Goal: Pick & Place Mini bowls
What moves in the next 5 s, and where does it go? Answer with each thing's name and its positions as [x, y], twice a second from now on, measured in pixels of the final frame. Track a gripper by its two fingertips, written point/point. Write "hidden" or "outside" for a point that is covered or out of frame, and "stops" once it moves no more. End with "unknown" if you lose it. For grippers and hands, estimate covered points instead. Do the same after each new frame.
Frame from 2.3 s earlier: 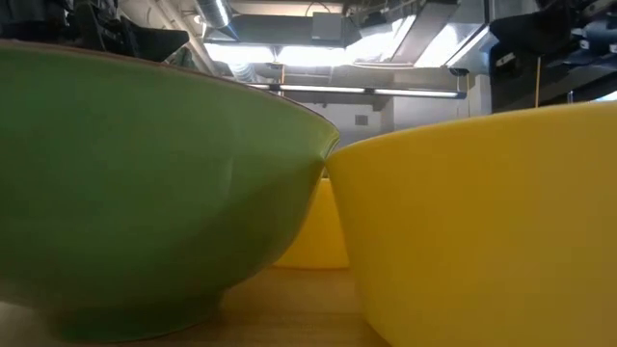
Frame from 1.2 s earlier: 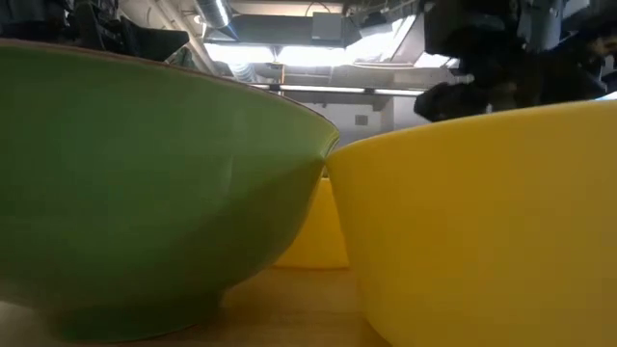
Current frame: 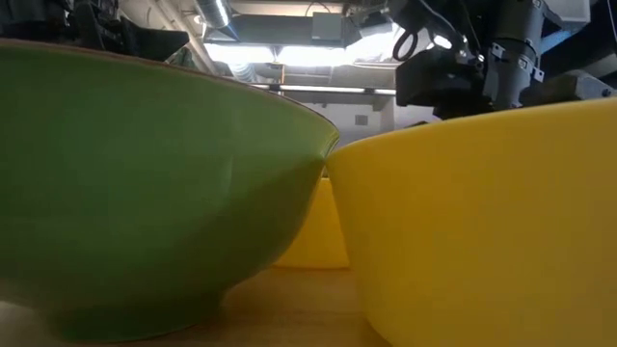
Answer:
small yellow bowl: hidden hidden [396, 118] [356, 119] [359, 148] [361, 154] [362, 158] [362, 158] [362, 157] [362, 158] hidden
robot's right gripper: [466, 230]/[433, 226] [445, 226]/[442, 226] [355, 102]/[355, 102] [357, 121]/[357, 121] [361, 151]/[361, 151] [369, 155]/[369, 155] [368, 155]/[368, 155] [368, 155]/[368, 155] [364, 153]/[364, 153] [370, 164]/[370, 164] [366, 170]/[367, 170]

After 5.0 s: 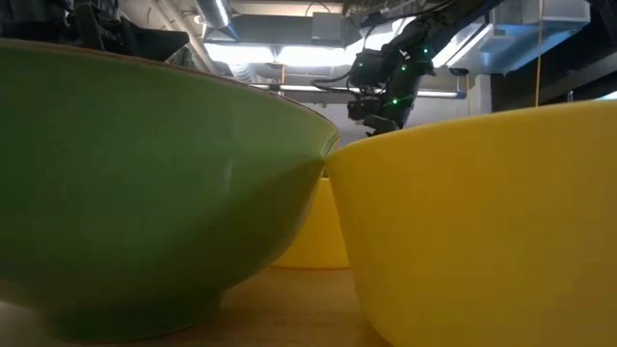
robot's left gripper: [185, 44]/[185, 44] [185, 44]/[185, 44] [185, 44]/[185, 44] [185, 44]/[185, 44] [185, 44]/[185, 44] [186, 48]/[186, 48] [188, 51]/[188, 50] [188, 51]/[188, 51] [189, 52]/[188, 52] [192, 64]/[192, 64] [205, 30]/[205, 30]
robot's right gripper: [366, 170]/[367, 170] [359, 145]/[362, 145] [357, 135]/[357, 135] [361, 157]/[361, 157] [313, 94]/[313, 94] outside outside outside outside outside [533, 3]/[532, 3]

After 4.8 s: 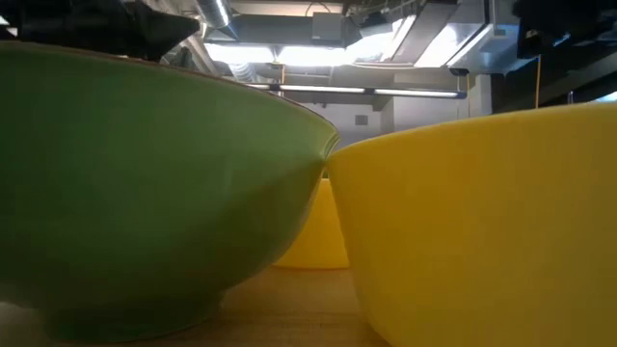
robot's left gripper: [195, 30]/[195, 30] [227, 9]/[227, 8] [221, 54]/[220, 53] [159, 147]/[145, 144] [145, 174]/[124, 173] [144, 173]/[126, 172] [130, 217]/[109, 225] [140, 219]/[122, 229] [142, 218]/[123, 229] [135, 221]/[124, 227] [143, 175]/[142, 175]
robot's right gripper: [519, 5]/[519, 5] [531, 5]/[530, 5] [524, 1]/[523, 1] [524, 11]/[523, 12] [525, 12]/[523, 14] stops

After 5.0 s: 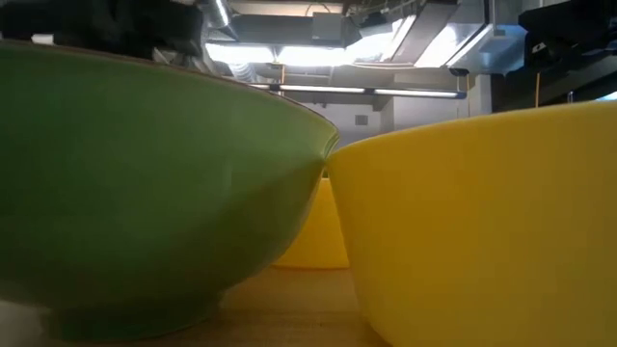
green bowl with red pattern: hidden [220, 58] [289, 8] [329, 10] [311, 93] hidden hidden hidden hidden [308, 173] [308, 173]
robot's left gripper: [143, 175]/[142, 175] [177, 65]/[177, 65] [275, 8]/[276, 8] [312, 9]/[312, 8] [305, 86]/[305, 86] [308, 129]/[309, 129] [302, 144]/[302, 144] [300, 151]/[300, 151] [298, 158]/[299, 158] [298, 152]/[300, 152] [296, 137]/[297, 139]
robot's right gripper: [526, 16]/[524, 18] [526, 16]/[524, 18] [526, 15]/[524, 17] [526, 12]/[523, 14] [526, 10]/[523, 12] [526, 7]/[523, 8] stops

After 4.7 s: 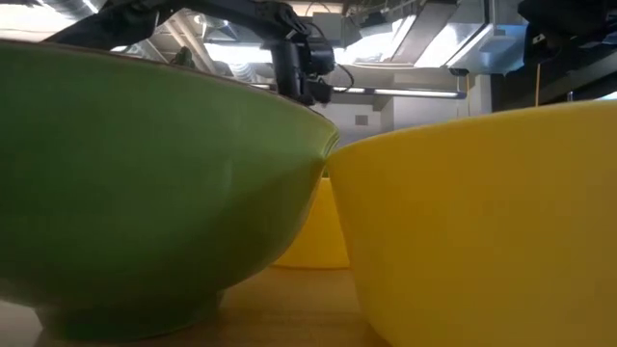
robot's left gripper: [297, 145]/[298, 146] [311, 130]/[312, 131] [325, 127]/[325, 127] [322, 133]/[322, 133] [310, 162]/[310, 162] [313, 133]/[314, 133] [300, 148]/[300, 149] [304, 152]/[304, 152] [305, 159]/[305, 159] [304, 121]/[304, 121] outside

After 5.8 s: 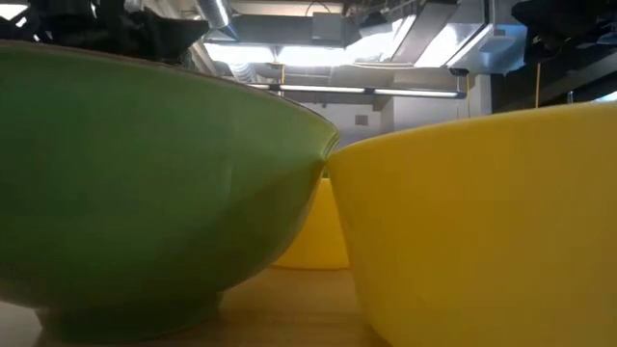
small yellow bowl: [506, 234] [506, 234] [506, 234] [506, 234] [506, 234] [506, 234] [506, 234] [511, 229] [519, 231] [528, 184] [535, 120]
robot's left gripper: [204, 30]/[204, 30] [217, 47]/[217, 47] [218, 49]/[217, 49] [218, 52]/[218, 52] [219, 54]/[218, 54] [219, 56]/[219, 56] [219, 58]/[219, 57] stops
robot's right gripper: [518, 7]/[516, 8] [518, 18]/[516, 20] [516, 25]/[514, 26] outside outside [534, 57]/[484, 81] [532, 106]/[485, 126] [548, 161]/[456, 188] [549, 227]/[471, 237] [459, 226]/[455, 227] [417, 17]/[416, 18]

